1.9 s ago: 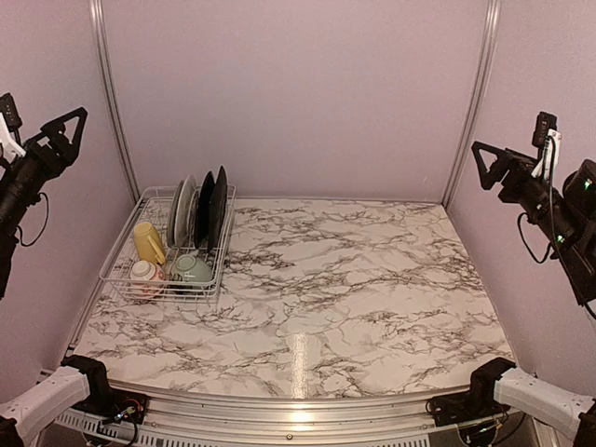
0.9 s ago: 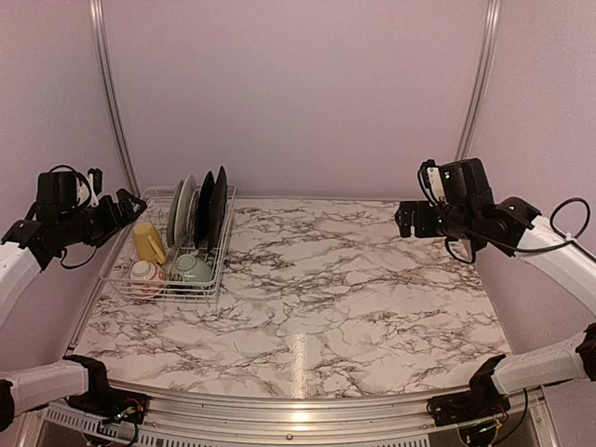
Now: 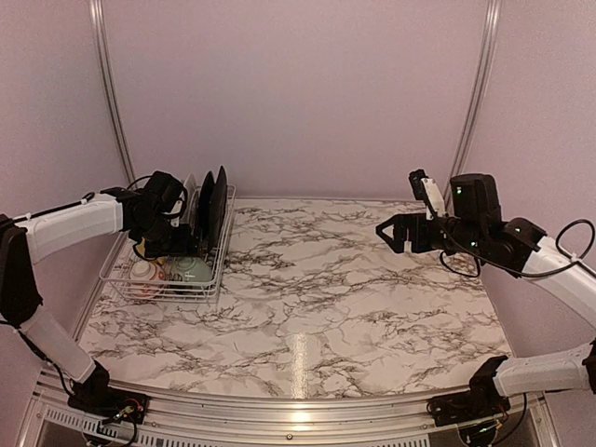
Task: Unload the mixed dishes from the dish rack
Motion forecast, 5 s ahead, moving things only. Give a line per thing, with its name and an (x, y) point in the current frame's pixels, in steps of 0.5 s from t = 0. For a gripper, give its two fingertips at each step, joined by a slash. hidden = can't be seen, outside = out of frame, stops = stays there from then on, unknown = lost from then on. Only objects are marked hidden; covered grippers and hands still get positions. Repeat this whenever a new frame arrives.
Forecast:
pale green bowl: (190, 272) (190, 272) (190, 272) (190, 272) (189, 269) (187, 264) (186, 248) (201, 243) (210, 237) (212, 233) (229, 242)
robot's left gripper: (167, 253)/(201, 252) (171, 264)/(202, 263) (172, 267)/(195, 266) (175, 265)/(193, 264) (174, 264)/(192, 264) (169, 255)/(188, 253) (165, 240)/(183, 236) (177, 235)/(191, 227) (187, 233)/(198, 224) (192, 234)/(201, 225) (177, 232)/(196, 215)
robot's right gripper: (377, 230)/(407, 227) (383, 225)/(413, 221) (373, 230)/(402, 227) (371, 233)/(399, 231) (366, 241)/(394, 239) (359, 244)/(386, 244) (307, 242)/(331, 248) (229, 221)/(244, 233) (216, 219)/(223, 232) (217, 216)/(218, 223) (227, 237)/(227, 238)

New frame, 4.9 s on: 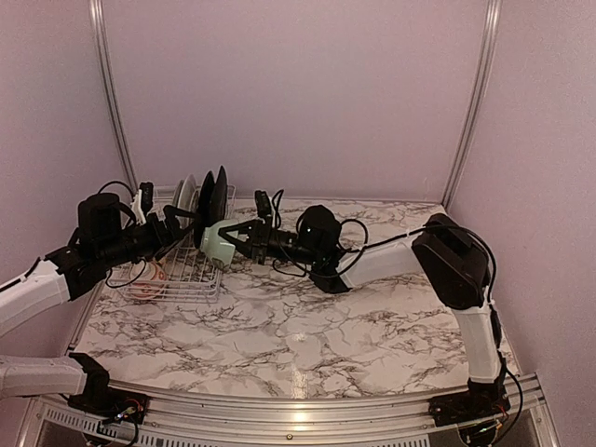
pale green bowl: (219, 243) (297, 235) hidden (430, 264) stops
robot's left gripper: (182, 235)/(200, 218) (150, 228)/(176, 215) (152, 227)/(179, 215) (141, 218)/(167, 206) (132, 225)/(160, 212) (131, 238)/(164, 225) (131, 254)/(164, 241) (121, 251)/(157, 243) (120, 265)/(155, 258) (127, 270)/(161, 264) (131, 272)/(157, 267)
robot's right gripper: (222, 231)/(222, 232) (290, 235)/(291, 235) (396, 259)/(398, 258) (413, 271)/(414, 271) (402, 270)/(420, 263) (381, 241)/(415, 231) (383, 230)/(416, 228) (355, 238)/(383, 237) (360, 232)/(386, 230) (358, 237)/(384, 236) (357, 241)/(382, 239)

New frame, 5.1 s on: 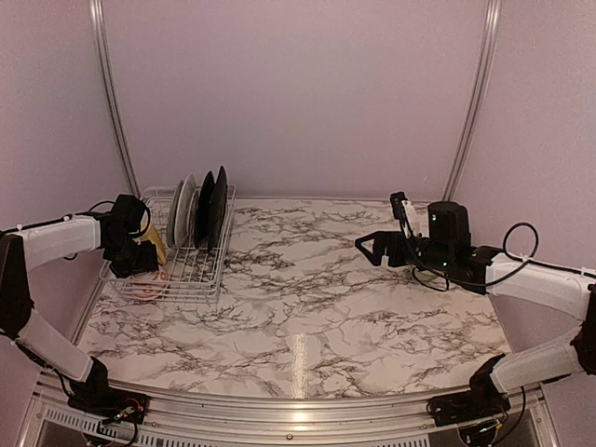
red and white patterned bowl: (147, 281) (149, 281) (147, 273) (158, 246) (173, 222) (205, 217) (230, 226) (252, 225) (328, 215) (373, 227) (415, 241)
robot's left gripper: (133, 272)/(155, 267) (134, 272)/(152, 269) (132, 268)/(149, 264) (132, 249)/(148, 243) (152, 223)/(162, 212) (185, 220)/(191, 209) (212, 230)/(217, 219) (210, 232)/(219, 212) (177, 236)/(197, 220) (176, 240)/(197, 225) (177, 232)/(198, 219)
robot's right gripper: (357, 242)/(382, 241) (356, 241)/(382, 241) (356, 241)/(381, 241) (348, 247)/(373, 248) (271, 231)/(290, 235) (217, 228)/(227, 233) (226, 227)/(231, 228) (247, 220)/(247, 220) (313, 217)/(314, 217) (388, 232)/(389, 231) (422, 240)/(423, 240)

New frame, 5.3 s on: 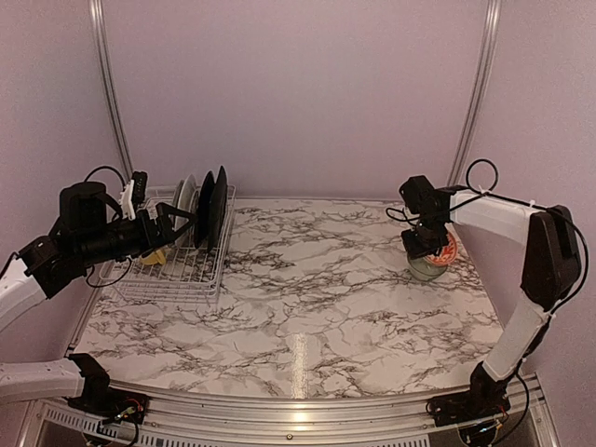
red and white patterned bowl: (438, 249) (432, 257) (428, 262) stops
yellow mug: (149, 244) (149, 244) (149, 244) (149, 244) (149, 244) (149, 244) (149, 244) (150, 243) (148, 240) (146, 230) (161, 221)
robot's left gripper: (173, 231)/(195, 219) (162, 232)/(182, 216) (161, 235)/(182, 218) (151, 234)/(181, 219) (136, 250)/(169, 235) (141, 247)/(163, 239) (149, 255)/(164, 249) (150, 254)/(159, 251) (151, 253)/(154, 252) (147, 242)/(151, 241) (157, 238)/(160, 236)
robot's right gripper: (420, 253)/(421, 252) (416, 263)/(417, 262) (410, 257)/(422, 253) (392, 247)/(413, 242) (383, 235)/(403, 234) (396, 229)/(420, 228) (400, 225)/(424, 224) (401, 226)/(425, 225) (400, 225)/(423, 225) (392, 229)/(413, 230) (351, 237)/(368, 239)

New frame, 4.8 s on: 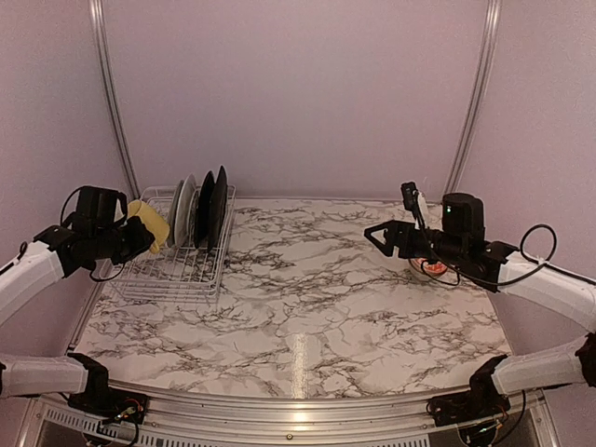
yellow mug: (148, 224) (189, 213) (250, 222) (285, 236) (305, 234) (336, 236) hidden (472, 265) (463, 282) (458, 282) (458, 280)
robot's left gripper: (149, 239)/(153, 237) (191, 230)/(192, 228) (251, 242)/(251, 240) (292, 258)/(292, 256) (297, 256)/(298, 250) (265, 250)/(280, 240) (229, 235)/(257, 232) (198, 227)/(227, 224) (187, 229)/(216, 227) (181, 229)/(211, 227) (175, 223)/(207, 221)
robot's right gripper: (365, 233)/(384, 234) (306, 253)/(319, 254) (294, 230)/(298, 237) (300, 228)/(301, 234) (307, 226)/(307, 227) (347, 228)/(348, 228) (441, 236)/(443, 237) (460, 270)/(461, 270) (451, 280)/(453, 281) (447, 276)/(454, 278) (445, 255)/(464, 260)

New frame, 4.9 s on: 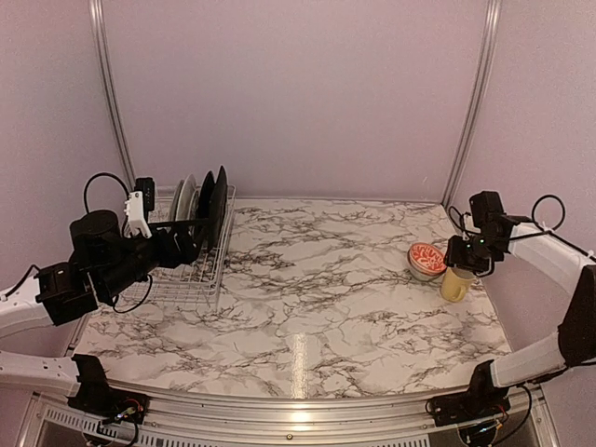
pale green plate: (175, 215) (175, 215) (175, 215) (175, 215) (175, 215) (175, 215) (175, 215) (172, 216) (173, 214) (188, 195) (203, 177)
robot's left gripper: (177, 225)/(208, 223) (153, 210)/(188, 202) (124, 198)/(158, 184) (154, 194)/(178, 179) (164, 193)/(177, 187) (174, 199)/(180, 196) (178, 199)/(182, 196) (174, 195)/(177, 194) (165, 194)/(167, 193) (139, 165)/(140, 164) (202, 171)/(204, 171)
robot's right gripper: (445, 260)/(462, 264) (423, 228)/(445, 232) (422, 223)/(443, 227) (418, 221)/(439, 224) (418, 220)/(438, 224) (412, 221)/(431, 226) (410, 217)/(428, 223) (412, 215)/(429, 221) (410, 215)/(426, 222) (408, 218)/(425, 225) (386, 231)/(406, 237)

